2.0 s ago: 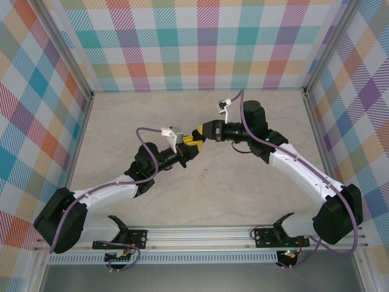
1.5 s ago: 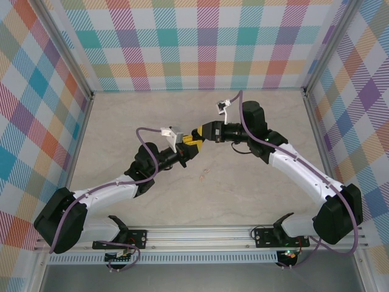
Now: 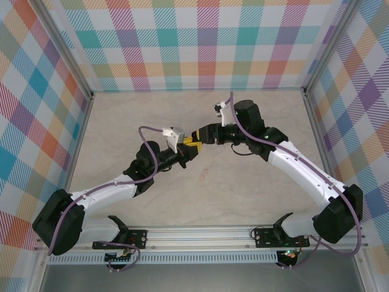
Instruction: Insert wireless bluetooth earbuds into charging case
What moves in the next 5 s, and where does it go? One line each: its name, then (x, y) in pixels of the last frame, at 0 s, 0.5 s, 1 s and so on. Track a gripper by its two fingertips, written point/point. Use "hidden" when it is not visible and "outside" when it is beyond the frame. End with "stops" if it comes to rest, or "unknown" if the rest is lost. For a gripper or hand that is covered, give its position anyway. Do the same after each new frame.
black round charging case: (198, 136) (198, 136) (198, 137) (198, 137) (198, 138) (199, 141) (200, 142) (199, 141) (201, 143) (207, 146) (210, 148)
robot's left gripper: (198, 140)/(200, 142) (197, 140)/(199, 142) (199, 141)/(201, 144) (199, 141)/(201, 144) (198, 140)/(200, 143) (198, 144)/(200, 147) (200, 145)/(202, 148) (199, 144)/(201, 146) (200, 145)/(202, 148) (207, 148)/(208, 152) (210, 149)/(211, 152)
robot's right gripper: (199, 131)/(207, 129) (202, 132)/(208, 131) (202, 132)/(209, 131) (202, 133)/(209, 132) (204, 132)/(212, 130) (204, 132)/(210, 130) (198, 135)/(201, 133) (198, 137)/(202, 135) (214, 128)/(218, 127) (213, 134)/(215, 134) (208, 134)/(210, 133)

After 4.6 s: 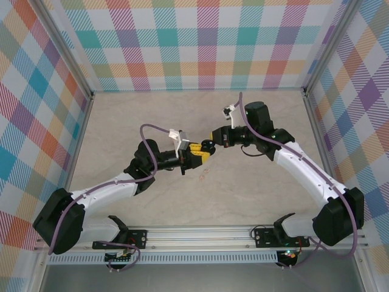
black round charging case: (208, 147) (210, 148) (211, 136) (213, 127) stops
robot's left gripper: (208, 149)/(209, 153) (210, 148)/(211, 151) (209, 138)/(212, 139) (211, 129)/(214, 129) (210, 129)/(213, 129) (209, 127)/(213, 127) (198, 125)/(210, 125) (176, 114)/(191, 117) (167, 129)/(183, 132) (170, 136)/(184, 140) (174, 137)/(183, 140)
robot's right gripper: (211, 134)/(213, 133) (209, 133)/(211, 132) (228, 131)/(232, 130) (233, 142)/(237, 142) (235, 144)/(239, 144) (236, 146)/(240, 146) (236, 147)/(242, 146) stops

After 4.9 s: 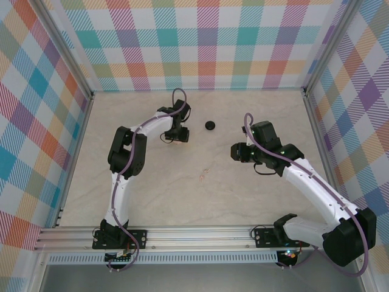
pink round charging case: (177, 139) (184, 147) (188, 151) stops
robot's left gripper: (174, 137)/(183, 139) (180, 145)/(189, 147) (185, 151)/(196, 152) (183, 144)/(196, 145) (166, 147)/(175, 144) (174, 149)/(181, 145) (178, 152)/(184, 149) (180, 153)/(186, 150) (184, 154)/(190, 151) (186, 153)/(191, 150) (188, 154)/(191, 152)
robot's right gripper: (235, 149)/(243, 149) (234, 150)/(242, 150) (234, 152)/(242, 152) (231, 155)/(239, 155) (213, 148)/(219, 148) (200, 148)/(204, 149) (195, 149)/(199, 150) stops

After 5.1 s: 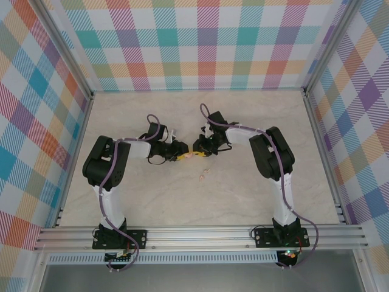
pink round charging case: (188, 153) (188, 154) (188, 154) (189, 151) (192, 141) (197, 138) (205, 139) (207, 141) (207, 141) (206, 138) (206, 136)
robot's left gripper: (188, 154)/(191, 152) (186, 155)/(190, 153) (185, 156)/(190, 153) (187, 153)/(189, 152) (189, 145)/(192, 144) (196, 134)/(198, 135) (202, 138)/(203, 140) (205, 140)/(206, 142) stops
robot's right gripper: (194, 151)/(197, 152) (195, 151)/(199, 152) (195, 151)/(199, 152) (197, 151)/(201, 152) (210, 142)/(214, 143) (214, 133)/(220, 131) (211, 140)/(215, 136) (209, 142)/(212, 138) (209, 140)/(211, 138) (209, 137)/(210, 135) (209, 135)/(210, 134)

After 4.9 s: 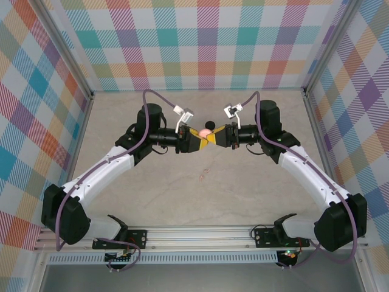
pink round charging case: (205, 136) (206, 137) (207, 138) (207, 137) (209, 140) (209, 141) (209, 143) (209, 144) (208, 143) (205, 142) (202, 142)
robot's right gripper: (209, 135)/(210, 133) (209, 136)/(210, 134) (209, 138)/(210, 136) (208, 140)/(213, 136) (212, 142)/(218, 138) (213, 141)/(219, 137) (213, 140)/(220, 136) (215, 136)/(223, 131) (231, 135)/(242, 133) (224, 155)/(233, 156) (214, 170)/(218, 170)

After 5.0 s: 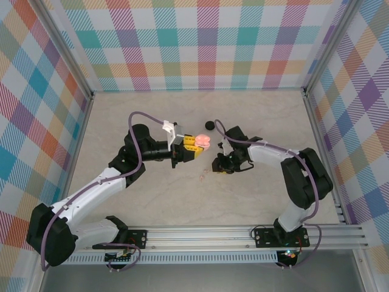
robot's right gripper: (214, 170)/(218, 170) (209, 171)/(212, 172) (205, 171)/(207, 172) (201, 164)/(204, 164) (198, 158)/(207, 157) (199, 165)/(207, 162) (202, 164)/(208, 161) (206, 161)/(211, 159) stops

